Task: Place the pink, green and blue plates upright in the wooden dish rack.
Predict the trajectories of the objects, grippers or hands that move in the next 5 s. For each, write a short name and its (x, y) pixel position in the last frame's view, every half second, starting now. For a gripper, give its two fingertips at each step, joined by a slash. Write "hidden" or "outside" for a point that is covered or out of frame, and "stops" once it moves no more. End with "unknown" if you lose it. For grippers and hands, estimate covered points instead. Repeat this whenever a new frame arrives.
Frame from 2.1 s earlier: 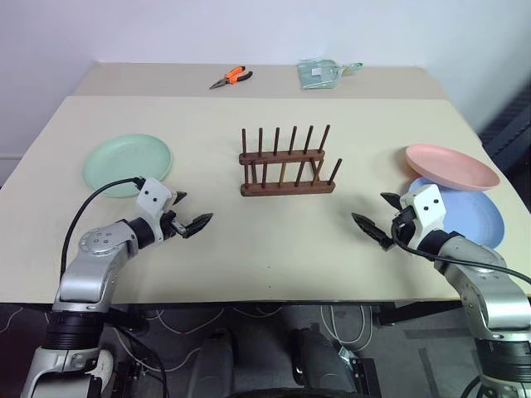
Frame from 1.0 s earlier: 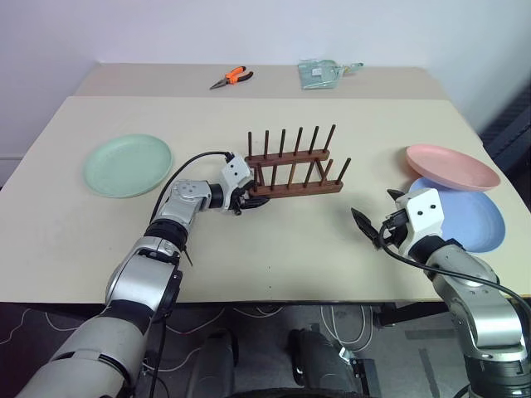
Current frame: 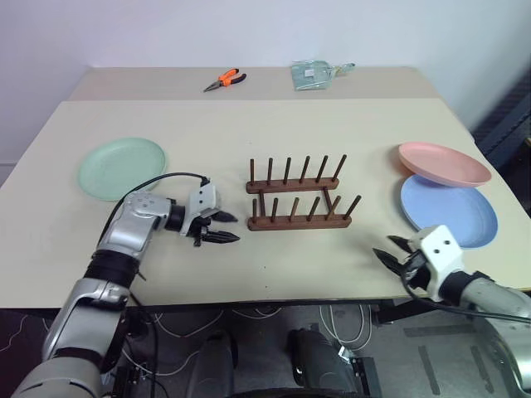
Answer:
wooden dish rack: (300, 198) (298, 191) (295, 182) (292, 173) (295, 173) stops
pink plate: (445, 164) (445, 164) (441, 163) (438, 162) (414, 140) (384, 114) (359, 97) (354, 117) (349, 144) stops
green plate: (122, 169) (122, 169) (121, 171) (119, 172) (123, 171) (127, 168) (130, 167) (128, 167) (127, 167) (118, 164) (90, 158)
left gripper: (241, 239)/(238, 220) (243, 236)/(242, 229) (247, 227)/(246, 222) (251, 217)/(251, 214) (246, 223)/(245, 219) (249, 218)/(248, 215) (252, 215)/(251, 212) (253, 218)/(252, 216) (215, 209)/(201, 189) (103, 169)/(82, 166) (109, 183)/(99, 181)
right gripper: (373, 249)/(387, 236) (374, 235)/(384, 225) (389, 217)/(405, 201) (403, 199)/(426, 177) (406, 173)/(426, 153) (375, 148)/(387, 137) (351, 129)/(357, 125) (353, 138)/(358, 134) (357, 143)/(380, 119) (301, 192)/(325, 145) (278, 209)/(299, 166)

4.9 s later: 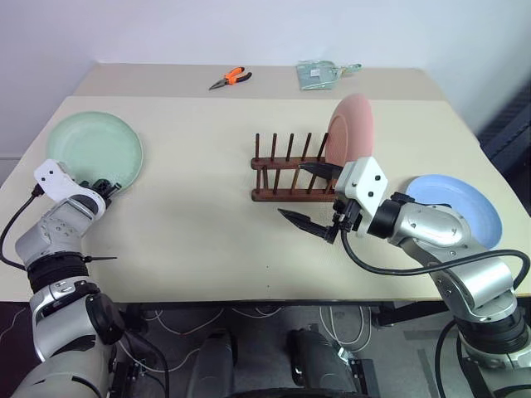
green plate: (95, 153) (72, 177) (76, 176) (118, 154) (251, 87) (281, 90) (279, 65) (301, 87) (315, 112) (308, 143) (307, 143)
left gripper: (115, 184)/(108, 184) (85, 177)/(65, 168) (72, 191)/(58, 189) (94, 177)/(85, 177) (205, 93)/(202, 87) (213, 91)/(206, 88) (107, 59)/(73, 68) (192, 141)/(168, 134) (249, 196)/(231, 178) (253, 206)/(237, 187) (264, 214)/(250, 193)
right gripper: (278, 209)/(299, 166) (280, 208)/(302, 166) (276, 212)/(296, 169) (273, 208)/(290, 164) (271, 182)/(281, 142) (277, 138)/(282, 136) (265, 109)/(285, 107) (290, 107)/(302, 107) (304, 111)/(317, 110) (306, 141)/(339, 130) (374, 217)/(409, 197)

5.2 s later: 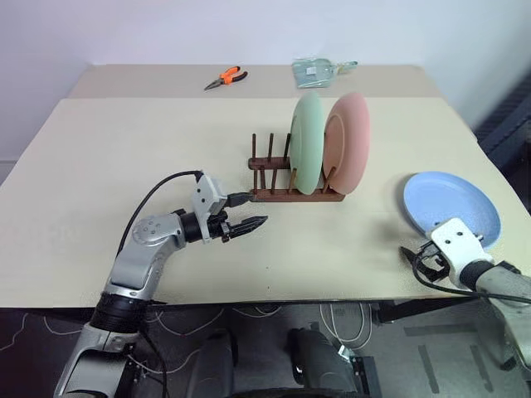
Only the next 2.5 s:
blue plate: (452, 211) (475, 107) (446, 16) (278, 74) (271, 124) (267, 148)
left gripper: (268, 217)/(256, 196) (258, 206)/(243, 186) (241, 195)/(224, 177) (231, 193)/(214, 176) (232, 198)/(215, 181) (234, 198)/(217, 182)
right gripper: (401, 247)/(436, 224) (436, 131)/(465, 118) (423, 24)/(443, 24) (276, 64)/(284, 66) (262, 99)/(276, 102) (256, 99)/(280, 107)

